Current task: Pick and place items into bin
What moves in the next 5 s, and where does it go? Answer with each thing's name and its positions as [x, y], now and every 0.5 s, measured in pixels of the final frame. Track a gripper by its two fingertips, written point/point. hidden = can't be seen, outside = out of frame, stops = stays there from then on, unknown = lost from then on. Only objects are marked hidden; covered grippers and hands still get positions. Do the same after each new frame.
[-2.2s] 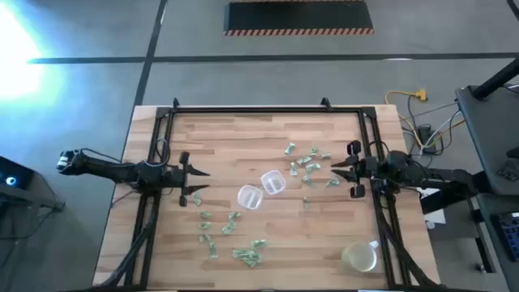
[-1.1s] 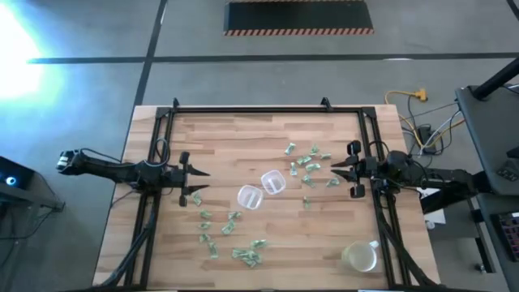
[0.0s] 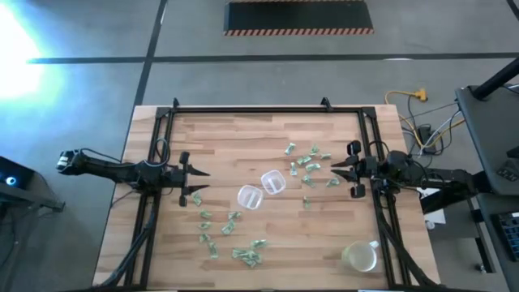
robot's left gripper: [210, 177]/[209, 185] [210, 175]/[210, 184] [205, 166]/[205, 176] [192, 157]/[193, 167] [196, 155]/[197, 165] [223, 158]/[224, 169] [230, 179]/[229, 188] [216, 194]/[215, 202] [210, 208]/[210, 217] [208, 211]/[207, 218] [207, 212]/[207, 215]
robot's right gripper: [331, 169]/[331, 167] [331, 169]/[331, 166] [334, 167]/[334, 164] [344, 165]/[343, 162] [352, 158]/[351, 155] [324, 157]/[324, 153] [315, 163]/[315, 160] [312, 171]/[312, 168] stops

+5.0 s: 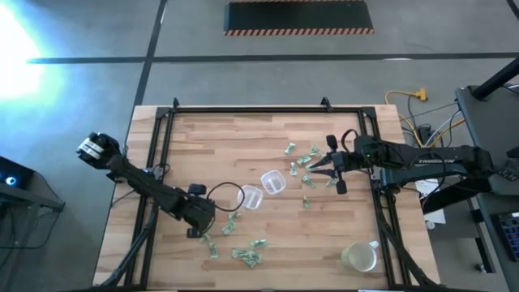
green wrapped candy: [307, 180] [307, 180] [307, 180] [307, 180] [307, 180] [307, 180] [307, 180] [307, 180] [307, 180] [304, 180] [295, 180]
robot's left gripper: [207, 212]/[207, 215] [214, 201]/[214, 201] [244, 195]/[244, 195] [249, 196]/[249, 196] [248, 186]/[248, 193] [239, 181]/[240, 188] [227, 181]/[228, 188] [227, 187]/[228, 194] stops
robot's right gripper: [311, 171]/[310, 168] [311, 173]/[311, 170] [311, 172]/[311, 170] [312, 173]/[311, 170] [312, 174]/[312, 172] [313, 177]/[313, 173] [311, 183]/[311, 178] [310, 184]/[311, 180] [311, 184]/[312, 182] [310, 179]/[310, 179] [296, 182]/[296, 182]

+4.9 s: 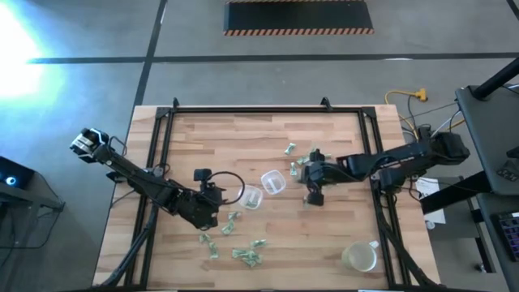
green wrapped candy: [298, 180] [282, 182] [276, 184] stops
robot's left gripper: [225, 190]/[226, 197] [225, 190]/[226, 197] [225, 190]/[226, 197] [221, 190]/[222, 197] [199, 189]/[202, 195] [193, 193]/[196, 198] [194, 191]/[198, 196] [195, 195]/[199, 200] [195, 199]/[196, 200] [205, 193]/[205, 193] [235, 190]/[235, 190]
robot's right gripper: [300, 182]/[300, 182] [283, 182]/[283, 182] [276, 184]/[276, 184] [278, 186]/[278, 180] [294, 192]/[293, 186] [302, 197]/[301, 192] stops

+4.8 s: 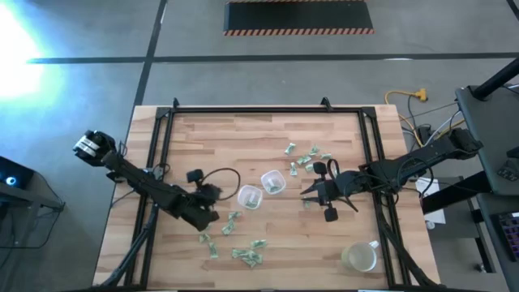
green wrapped candy: [307, 203] [307, 203] [307, 203] [307, 203] [307, 203] [307, 203] [307, 203] [307, 203] [306, 201] [299, 196] [285, 186]
robot's left gripper: [222, 189]/[222, 189] [247, 192]/[247, 192] [250, 197]/[250, 197] [251, 190]/[251, 199] [246, 191]/[246, 201] [233, 195]/[233, 205] stops
robot's right gripper: [302, 198]/[301, 195] [302, 198]/[301, 195] [303, 198]/[302, 195] [305, 200]/[304, 196] [311, 205]/[310, 200] [307, 204]/[306, 198] [307, 201]/[307, 195] [308, 201]/[308, 197] [307, 199]/[307, 199] [299, 197]/[299, 197] [284, 185]/[284, 185]

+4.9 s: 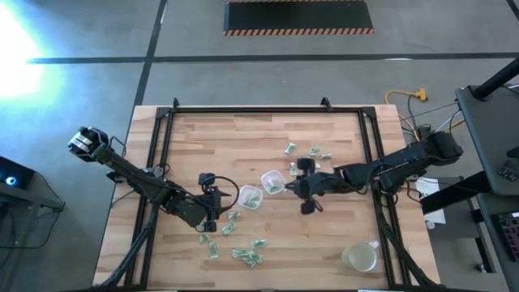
green wrapped candy: [286, 187] [281, 185] [276, 184] [273, 184] stops
green wrapped candy: [234, 215] [234, 215] [234, 215] [234, 215] [234, 215] [234, 215] [234, 215] [233, 215] [234, 211] [236, 201] [241, 196]
robot's left gripper: [230, 195]/[231, 205] [230, 195]/[231, 205] [230, 195]/[231, 205] [226, 200]/[226, 210] [228, 208]/[229, 217] [232, 206]/[233, 215] [232, 206]/[233, 215] [231, 210]/[231, 216] [226, 210]/[226, 210] [227, 191]/[227, 191] [241, 193]/[241, 193]
robot's right gripper: [285, 186]/[285, 186] [278, 181]/[278, 181] [277, 182]/[277, 181] [279, 184]/[279, 178] [292, 194]/[292, 189] stops

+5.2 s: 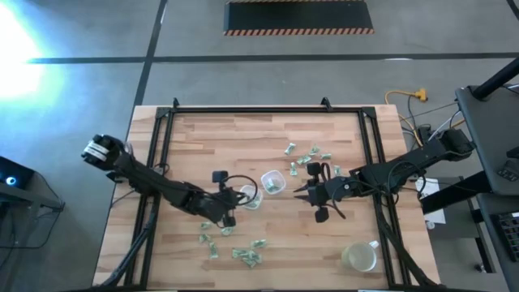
green wrapped candy: hidden hidden [312, 167] [312, 167] [312, 167] [312, 167] [312, 167] [312, 167] hidden [307, 169] [300, 173]
robot's right gripper: [295, 195]/[295, 192] [296, 195]/[295, 192] [308, 186]/[308, 184] [313, 172]/[314, 169] [312, 170]/[313, 164] [311, 174]/[313, 165] [311, 174]/[312, 165] [312, 171]/[313, 165] [313, 168]/[313, 168] [310, 169]/[310, 169] [295, 176]/[295, 176]

